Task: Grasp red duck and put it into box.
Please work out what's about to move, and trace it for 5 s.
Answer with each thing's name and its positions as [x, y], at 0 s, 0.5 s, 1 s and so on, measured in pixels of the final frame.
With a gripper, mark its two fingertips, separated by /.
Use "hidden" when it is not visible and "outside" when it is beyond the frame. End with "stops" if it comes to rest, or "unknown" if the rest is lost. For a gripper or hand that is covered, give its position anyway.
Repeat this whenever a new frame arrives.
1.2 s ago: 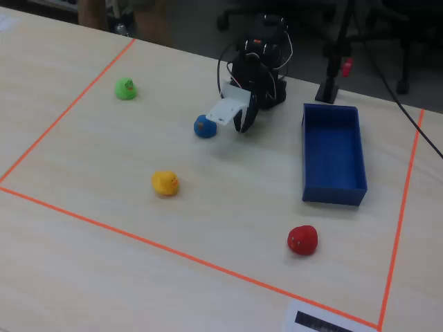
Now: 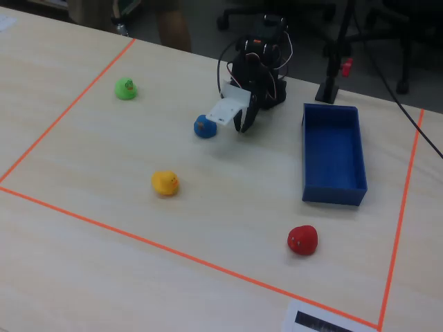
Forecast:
gripper: [240, 132]/[240, 132] [240, 132]/[240, 132] [240, 132]/[240, 132] [240, 132]/[240, 132] [238, 132]/[238, 132] [223, 110]/[248, 118] [256, 168]/[287, 184] [282, 204]/[314, 222] [284, 223]/[316, 239] [287, 233]/[318, 247] [288, 245]/[300, 250]

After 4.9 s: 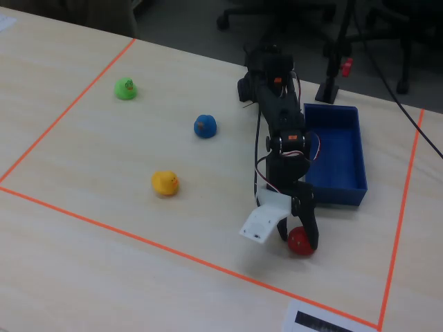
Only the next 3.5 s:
red duck: [302, 241] [283, 220] [322, 135] [341, 123] [333, 135] [332, 129] [329, 132] [329, 132]
gripper: [287, 244]/[312, 254] [273, 228]/[277, 230] [307, 131]/[311, 133] [340, 116]/[345, 118] [316, 128]/[324, 131] [247, 107]/[247, 107] [227, 108]/[227, 108] [231, 128]/[231, 128]

